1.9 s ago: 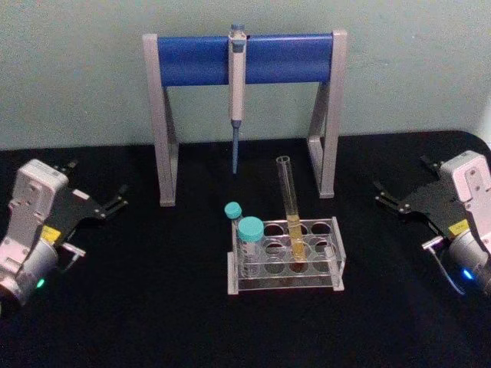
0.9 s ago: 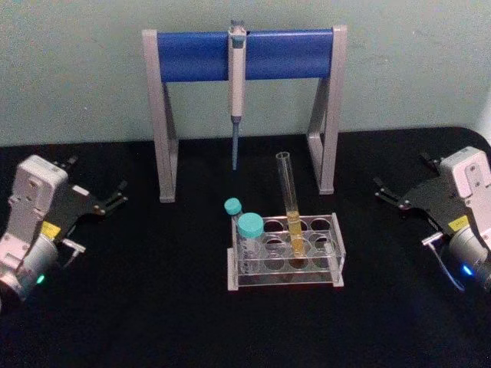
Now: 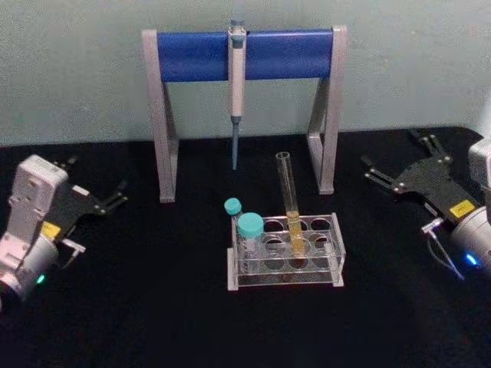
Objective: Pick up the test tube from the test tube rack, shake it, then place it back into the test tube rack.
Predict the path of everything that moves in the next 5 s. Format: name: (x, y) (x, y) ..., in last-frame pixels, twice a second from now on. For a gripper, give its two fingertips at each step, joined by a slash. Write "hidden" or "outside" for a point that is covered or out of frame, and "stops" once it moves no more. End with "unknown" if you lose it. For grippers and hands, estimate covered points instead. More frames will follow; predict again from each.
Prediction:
glass test tube with yellow liquid: (291, 210) (291, 210) (291, 210) (291, 210) (291, 210) (291, 210) (291, 210) (292, 212) (294, 207) (297, 187) (310, 161)
robot's right gripper: (368, 167)/(412, 140) (312, 196)/(349, 160) (280, 200)/(314, 166) (272, 195)/(307, 168) (273, 197)/(308, 167) (272, 198)/(307, 168) (274, 195)/(303, 170) (282, 188)/(296, 177) (286, 186)/(294, 179) (291, 171)/(300, 164) (315, 127)/(325, 119)

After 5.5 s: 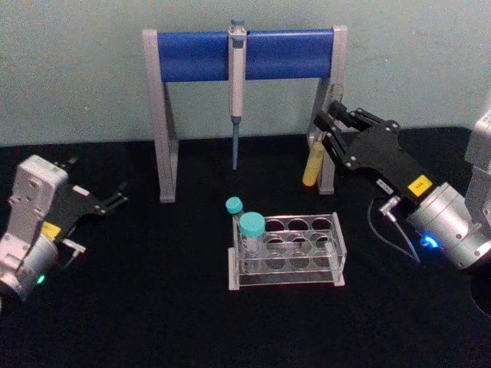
glass test tube with yellow liquid: (322, 136) (318, 137) (316, 163) (350, 167) (348, 133) (313, 159) (343, 186) (334, 158) (321, 148) (330, 167) (347, 152)
robot's right gripper: (323, 122)/(333, 114) (319, 123)/(329, 115) (318, 147)/(326, 138) (345, 156)/(353, 145) (346, 117)/(356, 108) (317, 135)/(324, 127) (342, 168)/(348, 157) (346, 143)/(355, 134) (314, 130)/(322, 121) (333, 158)/(338, 148) (350, 134)/(358, 125)

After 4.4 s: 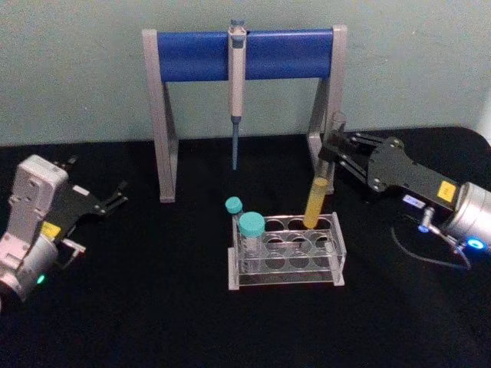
glass test tube with yellow liquid: (325, 170) (350, 156) (333, 138) (318, 150) (317, 154) (316, 159) (310, 169) (305, 185) (302, 195) (299, 203) (297, 210)
robot's right gripper: (326, 153)/(332, 144) (350, 142)/(357, 133) (336, 119)/(345, 111) (317, 136)/(325, 126) (316, 139)/(323, 129) (315, 141)/(323, 131) (310, 152)/(317, 142) (303, 167)/(310, 158) (298, 179)/(305, 170) (295, 187)/(302, 179) (292, 194)/(299, 186)

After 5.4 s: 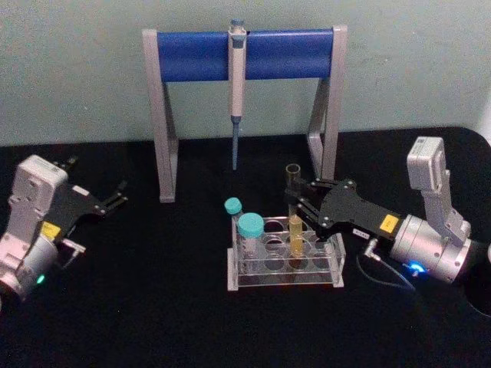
robot's right gripper: (290, 198)/(297, 189) (290, 199)/(297, 190) (291, 199)/(297, 190) (291, 199)/(297, 190) (283, 207)/(301, 183) (280, 213)/(306, 177) (282, 207)/(310, 171) (343, 142)/(387, 120) (362, 192)/(406, 174) stops

